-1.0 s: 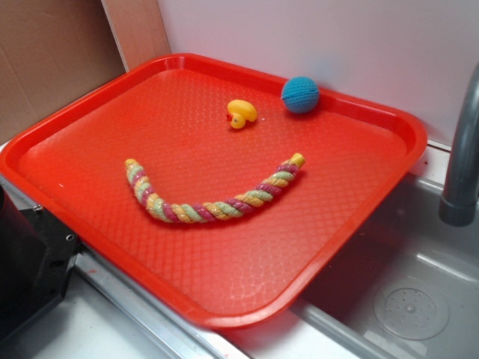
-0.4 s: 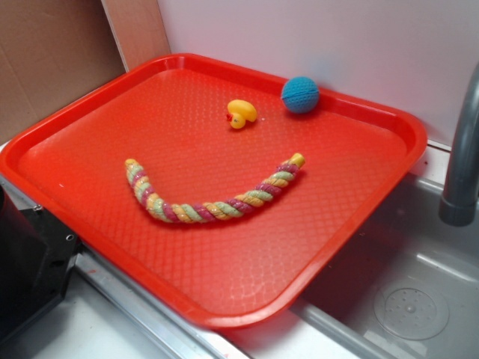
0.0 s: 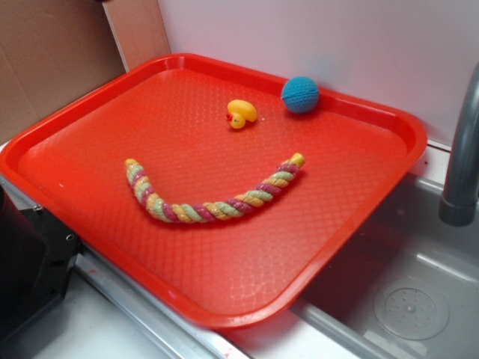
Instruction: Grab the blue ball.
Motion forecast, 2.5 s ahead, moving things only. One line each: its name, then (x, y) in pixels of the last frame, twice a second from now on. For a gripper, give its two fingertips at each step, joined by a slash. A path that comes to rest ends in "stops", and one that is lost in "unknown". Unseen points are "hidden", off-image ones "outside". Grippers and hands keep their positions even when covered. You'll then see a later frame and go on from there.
blue knitted ball: (300, 95) (300, 95) (300, 95) (304, 96) (298, 90) (272, 69)
robot's right gripper: outside (165, 34)/(214, 37) (229, 67)/(278, 72) (264, 85)/(310, 92) (283, 94)/(314, 100) (265, 70)/(287, 76)

